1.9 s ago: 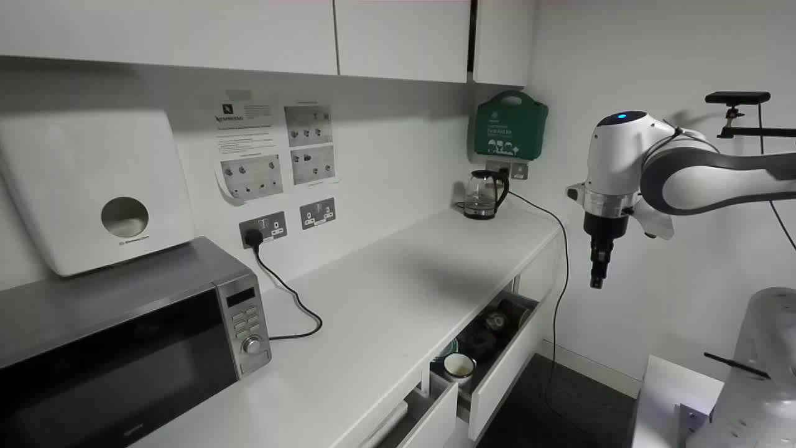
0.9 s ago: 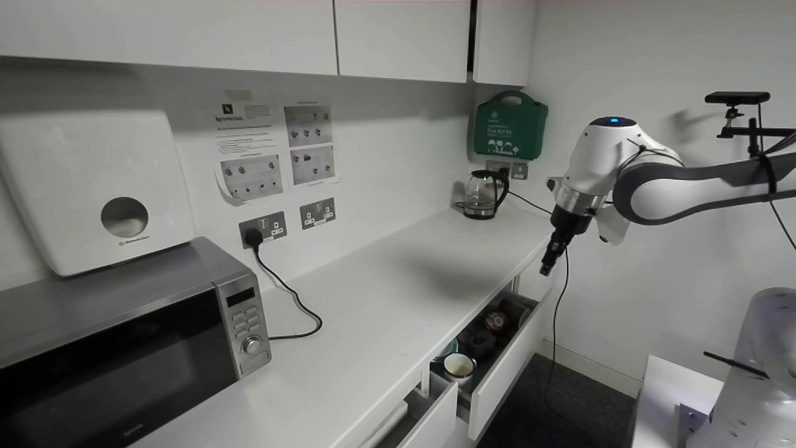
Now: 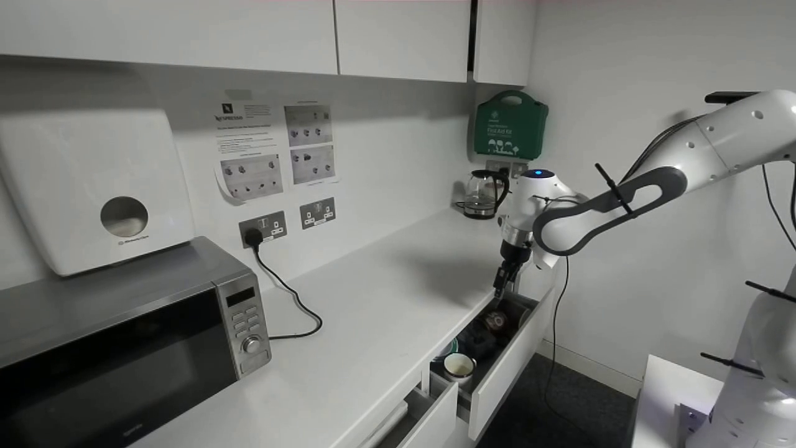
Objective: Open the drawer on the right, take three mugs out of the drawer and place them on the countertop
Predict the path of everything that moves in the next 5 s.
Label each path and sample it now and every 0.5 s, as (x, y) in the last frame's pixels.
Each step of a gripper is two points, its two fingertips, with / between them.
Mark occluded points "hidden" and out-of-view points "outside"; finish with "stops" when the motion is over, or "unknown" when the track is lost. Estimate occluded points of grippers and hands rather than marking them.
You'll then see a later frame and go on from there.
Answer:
white enamel mug with dark rim: (459, 370) (459, 370) (459, 370) (459, 370) (459, 370) (459, 370) (459, 370) (459, 370) (460, 370) (470, 377) (490, 388)
white kitchen drawer: (489, 357) (489, 357) (489, 357) (489, 357) (489, 357) (489, 357) (489, 357) (489, 357) (490, 358) (496, 362) (507, 368)
white bowl with green rim: (435, 342) (435, 342) (435, 342) (435, 342) (435, 342) (435, 342) (435, 342) (435, 342) (436, 343) (444, 349) (459, 357)
gripper: (510, 281)/(497, 296) (505, 297)/(494, 311) (509, 309)/(497, 321) (509, 309)/(497, 321) (509, 309)/(497, 321) (509, 309)/(497, 321) (509, 311)/(497, 322) (513, 319)/(500, 329) (513, 329)/(502, 338) (528, 337)/(516, 345) (552, 340)/(539, 348)

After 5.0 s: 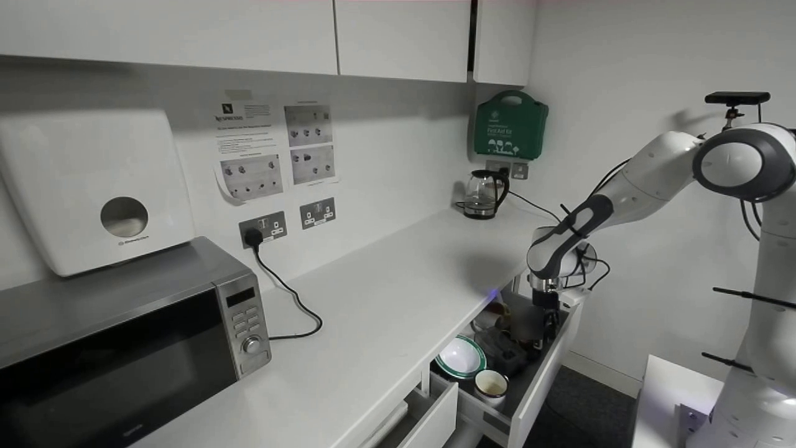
white enamel mug with dark rim: (490, 388) (500, 394) (517, 403) (524, 407) (530, 411) (536, 414) stops
white kitchen drawer: (507, 368) (513, 371) (524, 376) (527, 378) (531, 379) stops
white bowl with green rim: (459, 357) (466, 361) (481, 368) (486, 371) (491, 373) stops
gripper: (552, 340)/(539, 348) (561, 344)/(553, 353) (577, 361)/(569, 370) (593, 364)/(586, 375) (595, 363)/(585, 372) (578, 341)/(563, 342) (570, 307)/(557, 311) (565, 299)/(552, 304) (563, 298)/(550, 302) (554, 294)/(540, 298) (551, 299)/(537, 303)

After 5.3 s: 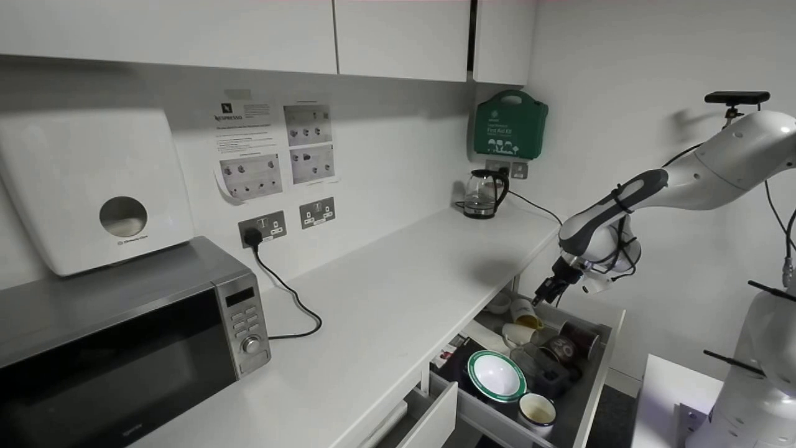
gripper: (547, 302)/(534, 307) (546, 311)/(532, 315) (556, 322)/(542, 327) (555, 320)/(540, 327) (555, 306)/(538, 317) (553, 296)/(537, 307) (548, 297)/(533, 309) (543, 309)/(531, 325) (532, 308)/(529, 328) (524, 315)/(528, 337) (523, 317)/(528, 339)

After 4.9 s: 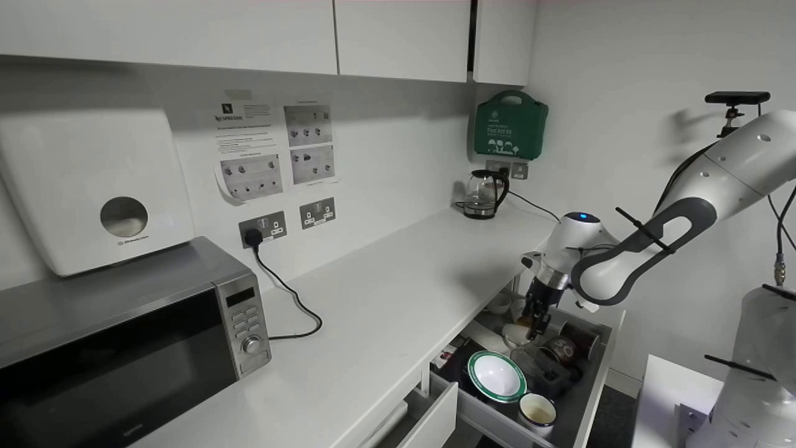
gripper: (524, 316)/(528, 338) (518, 320)/(525, 344) (516, 324)/(526, 349) (514, 339)/(526, 364) (514, 339)/(526, 365) (514, 339)/(526, 364) (514, 339)/(526, 365) (517, 343)/(529, 368) (522, 353)/(535, 379) (524, 366)/(539, 392) (528, 378)/(544, 405)

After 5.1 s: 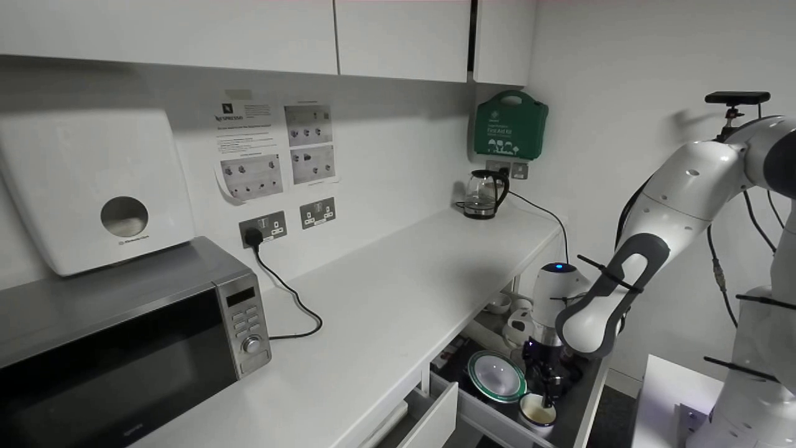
white enamel mug with dark rim: (536, 414) (536, 414) (536, 414) (536, 414) (540, 413) (544, 412) (549, 404) (552, 393) (547, 376) (537, 354) (530, 344)
gripper: (528, 379)/(545, 405) (521, 381)/(538, 406) (516, 385)/(531, 410) (517, 389)/(531, 410) (522, 401)/(527, 409) (527, 406)/(528, 407) (545, 398)/(546, 399) (544, 387)/(545, 388) (538, 370)/(539, 371) (533, 348)/(533, 349) (529, 340)/(529, 341)

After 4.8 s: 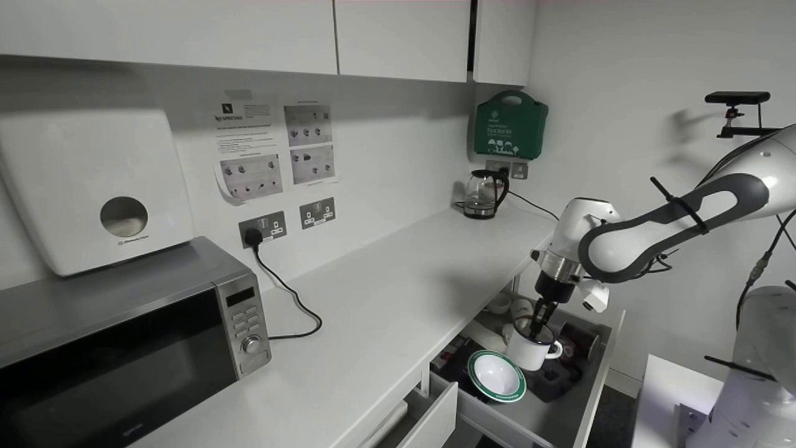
white enamel mug with dark rim: (530, 343) (530, 346) (529, 346) (521, 345) (495, 331) (473, 320) (455, 312) (442, 304) (429, 300) (426, 314) (425, 325)
gripper: (530, 342)/(530, 342) (529, 343)/(529, 344) (529, 344)/(529, 345) (524, 344)/(523, 345) (497, 328)/(496, 329) (473, 316)/(472, 317) (456, 305)/(456, 306) (445, 299)/(444, 300) (433, 295)/(433, 296) (431, 311)/(430, 312) (432, 323)/(431, 324)

